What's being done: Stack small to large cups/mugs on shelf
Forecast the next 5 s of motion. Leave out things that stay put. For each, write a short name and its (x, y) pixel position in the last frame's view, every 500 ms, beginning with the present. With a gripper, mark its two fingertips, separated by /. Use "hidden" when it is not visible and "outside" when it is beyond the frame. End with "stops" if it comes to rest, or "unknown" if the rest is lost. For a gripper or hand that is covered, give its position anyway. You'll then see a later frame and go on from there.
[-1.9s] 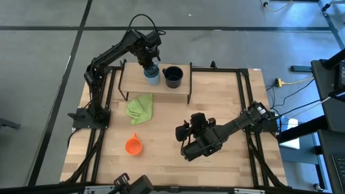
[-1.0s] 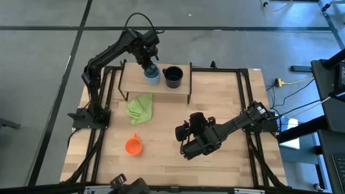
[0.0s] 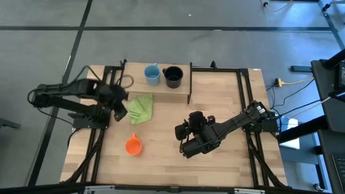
orange cup: (134, 145) (134, 145) (134, 145) (133, 144) (131, 135) (129, 126) (129, 114) (131, 97) (133, 80) (132, 76) (130, 76)
robot's left gripper: (127, 110)/(128, 112) (124, 129)/(125, 130) (124, 137)/(126, 139) (127, 142)/(129, 144) (128, 142)/(129, 144) (129, 140)/(129, 140) (122, 98)/(122, 98) (121, 75)/(121, 75) (126, 72)/(126, 72) (125, 70)/(126, 70) (124, 63)/(126, 65)

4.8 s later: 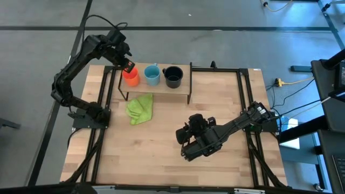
robot's left gripper: (127, 66)/(128, 67) (128, 67)/(128, 68) (116, 91)/(115, 92) (125, 110)/(123, 112) (134, 121)/(132, 123) (133, 125)/(131, 126) (135, 119)/(134, 120) (135, 119)/(134, 120) (134, 121)/(133, 122) (135, 120)/(134, 122) (134, 124)/(132, 125)
robot's right gripper: (185, 124)/(193, 121) (184, 111)/(191, 108) (207, 124)/(211, 120) (208, 123)/(211, 119) (204, 123)/(207, 121) (204, 120)/(206, 118) (194, 124)/(192, 117) (199, 95)/(196, 89) (230, 99)/(228, 94) (217, 103)/(217, 99) (212, 110)/(213, 106)

